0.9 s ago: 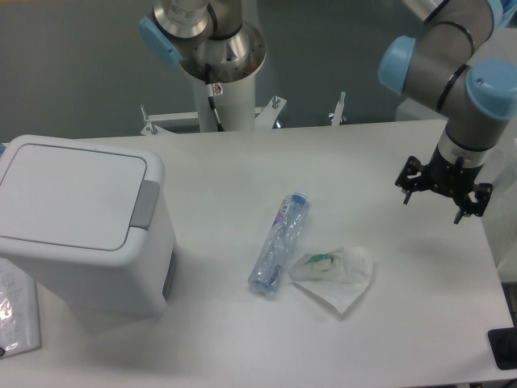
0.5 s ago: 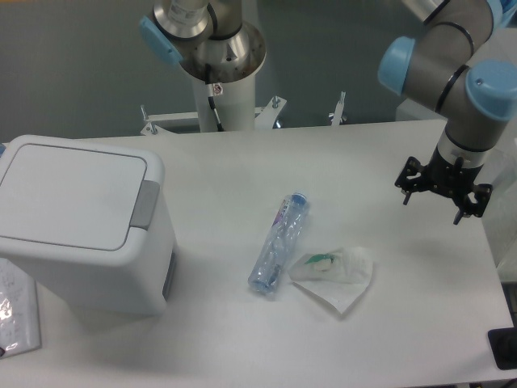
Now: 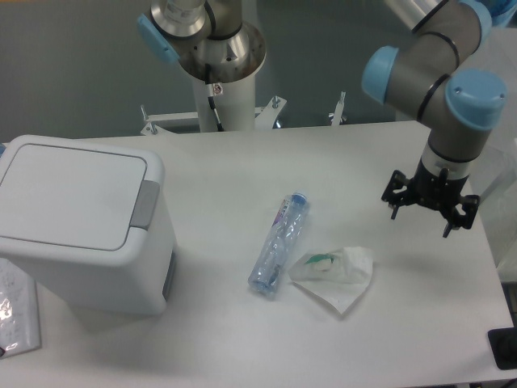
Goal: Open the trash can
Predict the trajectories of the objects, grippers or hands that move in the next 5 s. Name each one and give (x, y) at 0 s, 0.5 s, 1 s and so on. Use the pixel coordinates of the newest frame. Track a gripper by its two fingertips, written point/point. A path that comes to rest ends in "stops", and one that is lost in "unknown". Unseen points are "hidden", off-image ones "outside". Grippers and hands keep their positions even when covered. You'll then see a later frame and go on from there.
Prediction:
white trash can lid: (69, 196) (69, 196) (69, 196) (69, 196) (69, 196) (69, 196) (69, 196) (59, 184) (32, 164) (9, 161) (11, 165)
gripper: (444, 232)/(397, 215) (433, 260)/(379, 255) (390, 250)/(329, 237) (311, 209)/(248, 189) (257, 183)/(197, 161) (228, 195)/(170, 172) (209, 217)/(152, 194) (211, 231)/(156, 209) (207, 236)/(153, 214) (208, 233)/(151, 210) (296, 253)/(236, 237)

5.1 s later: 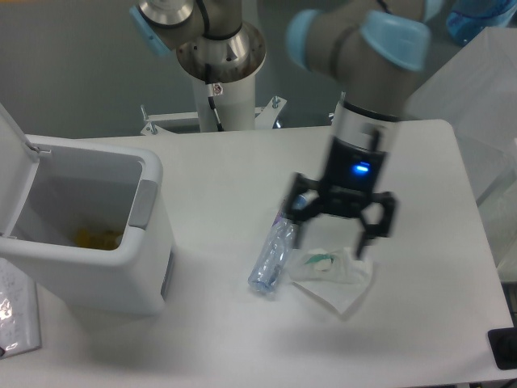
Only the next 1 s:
gripper: (325, 255)/(266, 242) (436, 243)/(381, 240) (442, 246)/(389, 235)

